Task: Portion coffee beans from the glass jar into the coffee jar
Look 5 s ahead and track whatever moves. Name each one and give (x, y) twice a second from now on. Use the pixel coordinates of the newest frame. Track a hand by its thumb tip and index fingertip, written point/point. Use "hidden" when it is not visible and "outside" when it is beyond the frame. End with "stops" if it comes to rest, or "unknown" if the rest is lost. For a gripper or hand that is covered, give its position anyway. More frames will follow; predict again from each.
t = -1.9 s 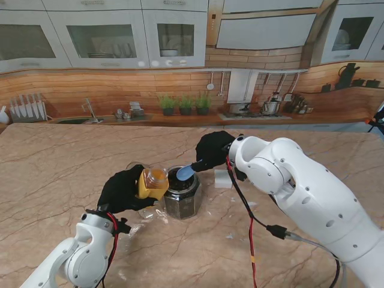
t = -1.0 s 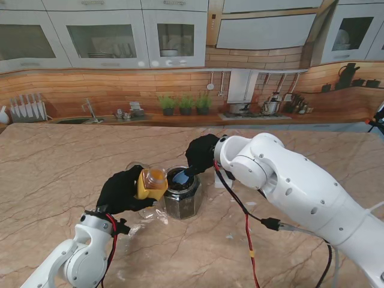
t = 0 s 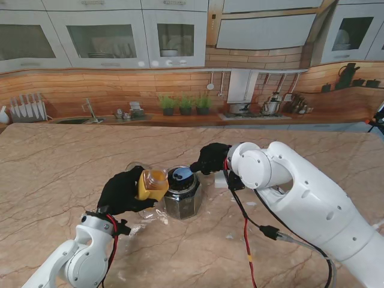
blue plastic spoon: (196, 169) (197, 163) (190, 156) (181, 158) (178, 160) (172, 166) (169, 166) (180, 158) (198, 178) (216, 198) (230, 214)
right hand: (191, 167)/(200, 169) (194, 161)/(205, 164) (188, 154)/(199, 158) (180, 156)/(192, 158) (176, 159)/(186, 158) (173, 166)/(179, 160) (171, 164)/(176, 158) (182, 157)/(188, 152) (197, 177)/(204, 174) (212, 197)/(221, 197) (225, 214)/(233, 214)

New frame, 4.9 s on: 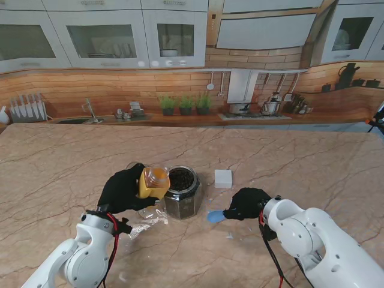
blue plastic spoon: (230, 213) (233, 217) (235, 221) stops
white square lid: (223, 178) (223, 178) (223, 178) (223, 178) (223, 178) (223, 178) (223, 179) (225, 181) (226, 179) (211, 171) (188, 168)
right hand: (224, 213)/(233, 214) (228, 217)/(234, 214) (231, 220)/(235, 213) (232, 214)/(231, 203) (226, 198)/(218, 182) (221, 191)/(208, 171) (223, 189)/(209, 175) (226, 191)/(212, 182) (228, 191)/(214, 181) (213, 183)/(199, 173) (191, 180)/(175, 170)

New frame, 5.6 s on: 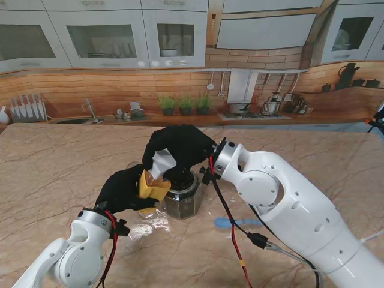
right hand: (164, 178)/(147, 167) (164, 181)/(147, 171) (164, 184)/(148, 175) (165, 186)/(147, 176) (168, 186)/(142, 169) (174, 184)/(145, 159) (176, 179)/(151, 151) (165, 177)/(156, 151) (163, 171)/(154, 147) (179, 165)/(146, 149) (174, 169)/(141, 158)

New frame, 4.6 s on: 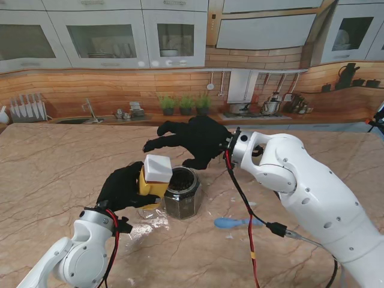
right hand: (184, 164)/(144, 150) (172, 171)/(140, 161) (160, 179)/(147, 156) (168, 171)/(138, 146) (180, 164)/(142, 163) (174, 176)/(141, 167) (174, 180)/(142, 169) (176, 178)/(143, 169) (178, 177)/(144, 170) (157, 180)/(153, 160) (170, 177)/(142, 164)

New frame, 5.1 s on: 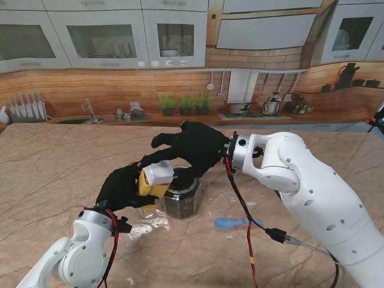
yellow coffee jar: (152, 188) (154, 189) (154, 189) (152, 187) (150, 186) (125, 180) (96, 178) (88, 178) (79, 177) (71, 177) (66, 176)
white square lid: (158, 171) (160, 172) (160, 173) (158, 171) (156, 169) (127, 161) (92, 161) (83, 162) (74, 162) (65, 162) (59, 162)
left hand: (158, 200)/(143, 164) (160, 201)/(145, 165) (161, 201)/(145, 165) (159, 199)/(143, 164) (156, 198)/(140, 163) (134, 190)/(113, 156) (105, 186)/(80, 159) (98, 184)/(72, 160) (89, 182)/(63, 161) (82, 180)/(55, 161) (77, 180)/(48, 163)
right hand: (174, 176)/(139, 165) (179, 178)/(140, 174) (167, 185)/(143, 164) (160, 180)/(140, 157) (153, 175)/(137, 150) (154, 173)/(143, 148) (157, 181)/(149, 161) (161, 186)/(155, 168) (161, 190)/(156, 173) (161, 192)/(156, 175) (161, 193)/(156, 176)

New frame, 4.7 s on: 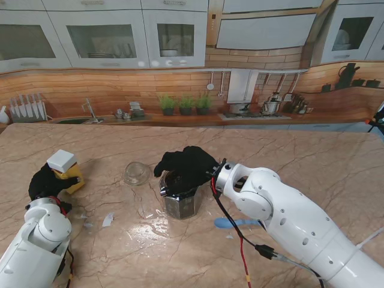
yellow coffee jar: (68, 176) (65, 176) (63, 175) stops
white square lid: (62, 161) (57, 162) (54, 161) (52, 160) stops
left hand: (80, 179)/(51, 161) (75, 180)/(46, 164) (72, 181)/(42, 164) (71, 181)/(38, 161) (66, 184)/(31, 160) (75, 187)/(47, 160) (94, 189)/(78, 158) (112, 191)/(109, 156) (127, 190)/(129, 161) (142, 190)/(150, 166) (143, 185)/(149, 163)
right hand: (161, 193)/(156, 176) (161, 193)/(156, 176) (160, 194)/(155, 177) (160, 195)/(154, 178) (160, 195)/(153, 179) (164, 193)/(157, 175) (172, 188)/(163, 168) (180, 184)/(170, 161) (196, 187)/(187, 161) (211, 189)/(203, 162) (215, 192)/(207, 166)

